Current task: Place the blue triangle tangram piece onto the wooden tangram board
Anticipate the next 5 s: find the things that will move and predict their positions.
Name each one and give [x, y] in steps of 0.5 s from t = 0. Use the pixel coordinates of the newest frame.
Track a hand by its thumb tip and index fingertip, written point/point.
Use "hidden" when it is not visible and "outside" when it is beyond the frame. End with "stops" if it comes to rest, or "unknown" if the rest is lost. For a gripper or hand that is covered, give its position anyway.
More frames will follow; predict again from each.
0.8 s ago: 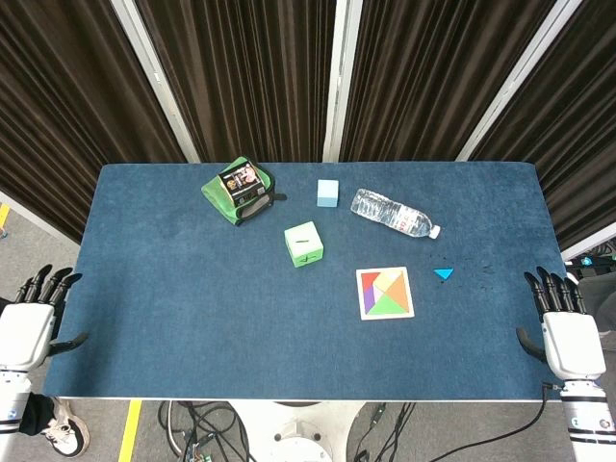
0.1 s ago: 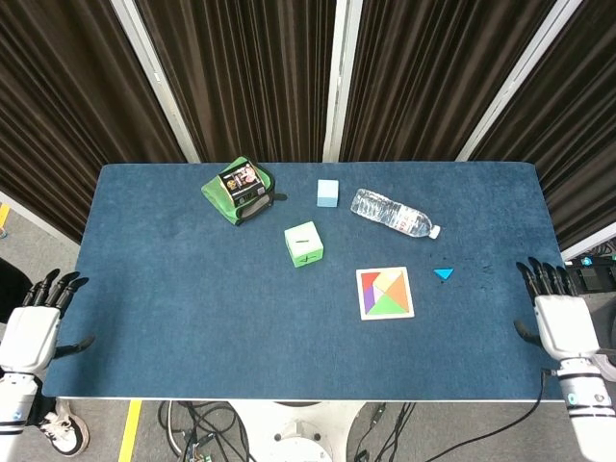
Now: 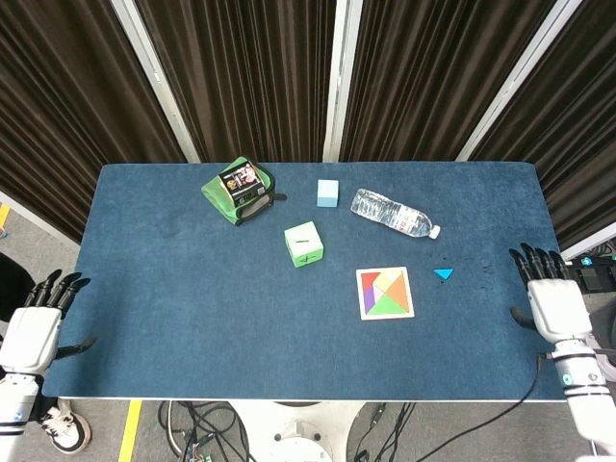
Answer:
blue triangle tangram piece: [444, 273] [444, 273] [444, 273] [444, 273] [444, 273] [444, 273] [444, 273] [443, 275] [441, 275] [428, 271] [406, 267]
left robot hand: [95, 339]/[90, 280] [95, 342]/[91, 283] [95, 341]/[90, 283] [93, 340]/[88, 282] [88, 341]/[82, 282] [86, 341]/[80, 282] stops
right robot hand: [511, 309]/[510, 250] [484, 295]/[478, 238] [462, 287]/[455, 242] [453, 285]/[448, 255] [449, 284]/[445, 262] [447, 283]/[444, 265] [446, 281]/[444, 266] [447, 282]/[445, 268] [445, 281]/[443, 268] [432, 278]/[430, 264] [410, 274]/[406, 260]

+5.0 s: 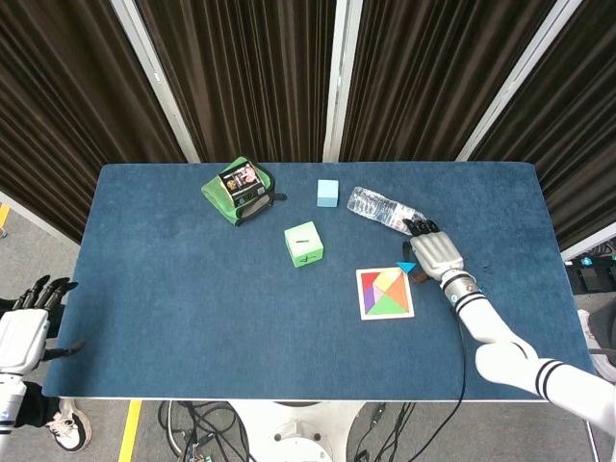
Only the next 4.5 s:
blue triangle tangram piece: [406, 267] [399, 271] [395, 274] stops
right robot hand: [410, 273]/[406, 260] [404, 277]/[399, 264] [400, 279]/[395, 266] [399, 280]/[393, 267] [398, 278]/[387, 257] [393, 275]/[374, 240] [388, 275]/[364, 228] [386, 278]/[363, 230] [387, 275]/[365, 224] [428, 290]/[419, 233]

